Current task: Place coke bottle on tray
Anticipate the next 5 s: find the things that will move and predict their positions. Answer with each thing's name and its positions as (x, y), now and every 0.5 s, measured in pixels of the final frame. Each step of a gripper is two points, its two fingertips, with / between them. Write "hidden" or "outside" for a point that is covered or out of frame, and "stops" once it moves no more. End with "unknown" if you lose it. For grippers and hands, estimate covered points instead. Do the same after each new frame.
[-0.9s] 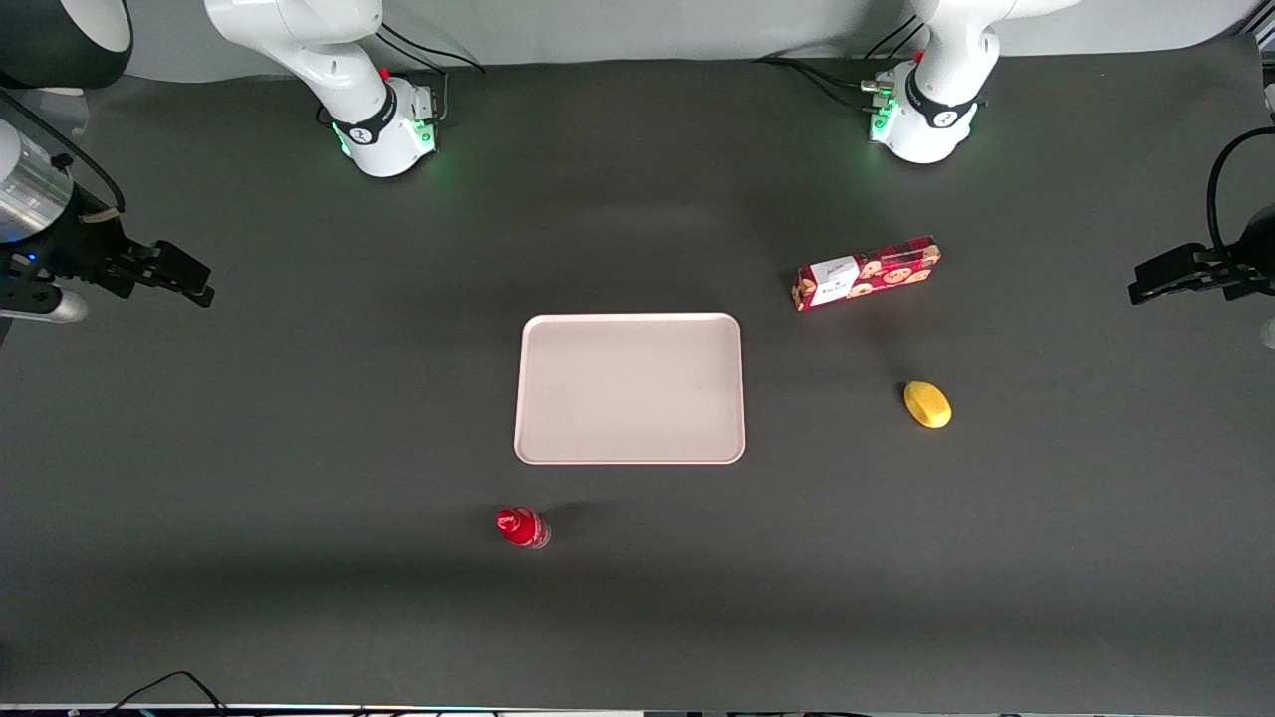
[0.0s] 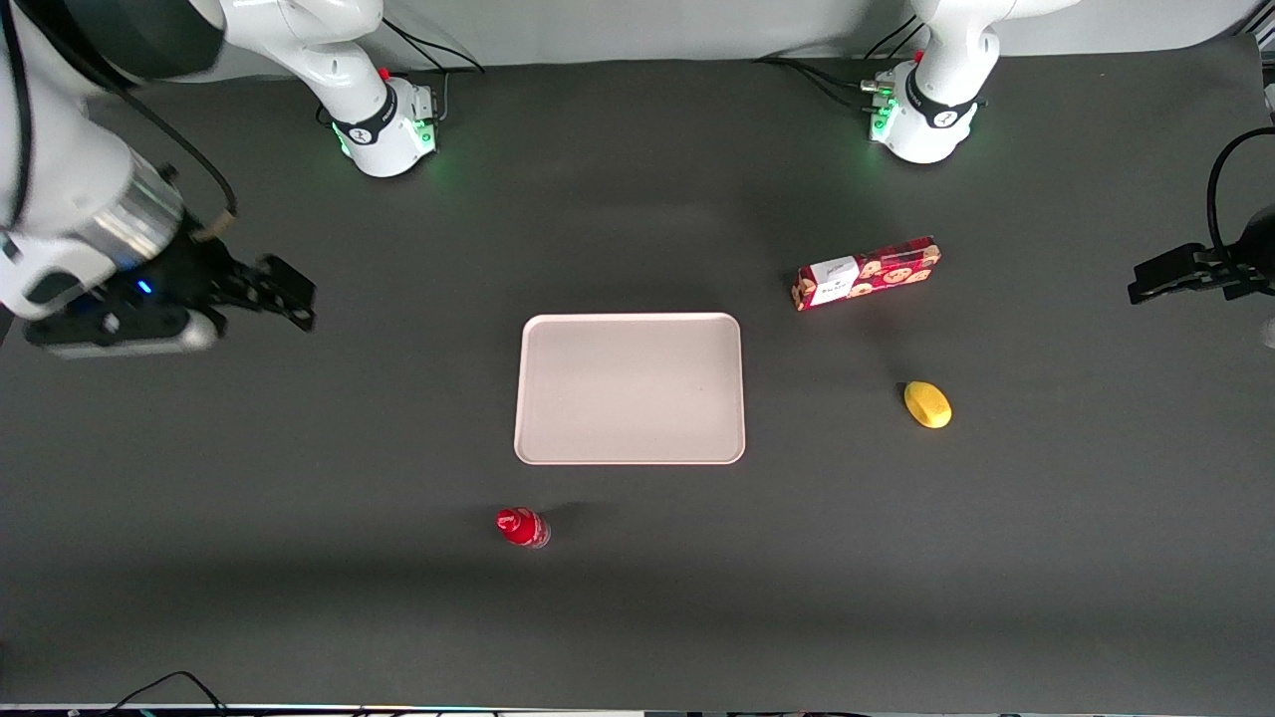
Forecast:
red coke bottle: (522, 528) (522, 528) (522, 528) (522, 528) (522, 528) (521, 526) (508, 492) (451, 370) (485, 303) (531, 332) (538, 369)
gripper: (232, 332)/(312, 327) (367, 462)/(435, 464) (448, 498)/(510, 510) (463, 516)/(519, 528) (476, 522)/(515, 531) (490, 527)/(509, 531) (474, 494)/(495, 497) (393, 351)/(420, 352) (460, 255)/(487, 258) (510, 325)/(533, 328) (517, 362)/(537, 366)

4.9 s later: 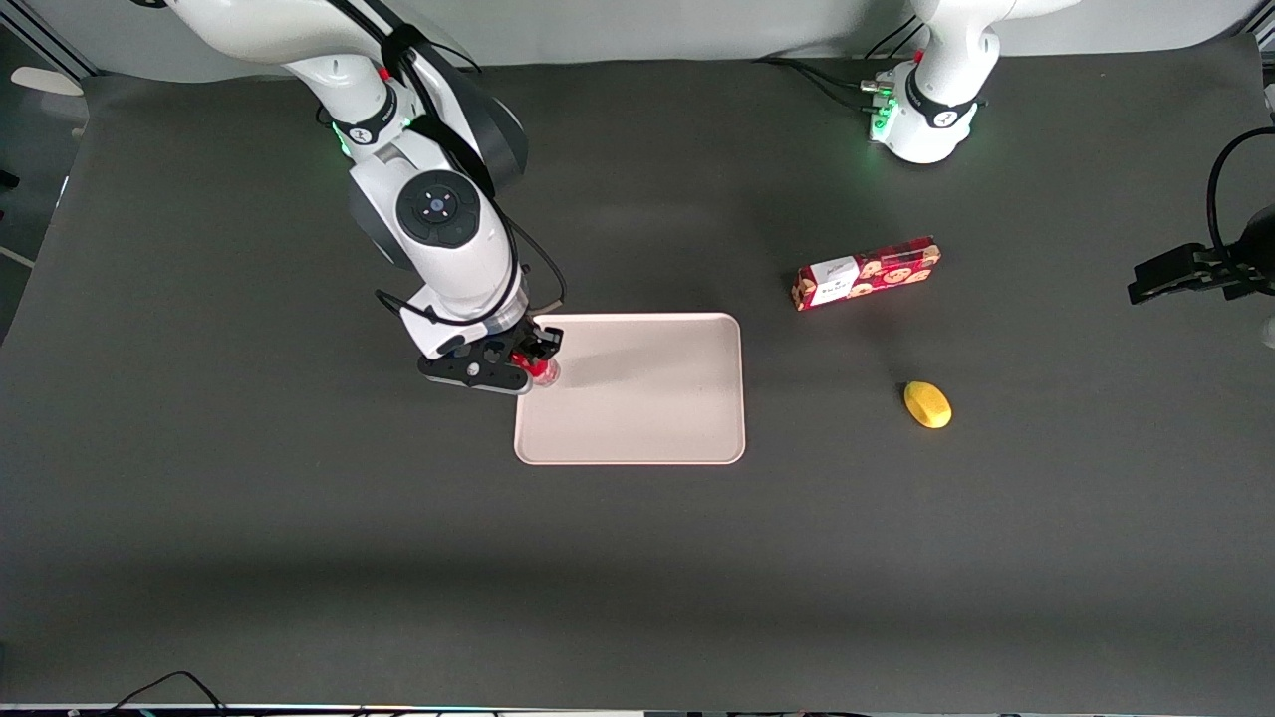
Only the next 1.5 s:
gripper: (514, 357)/(534, 360) (524, 366)/(543, 369) (494, 360)/(542, 371) (295, 281)/(371, 291)

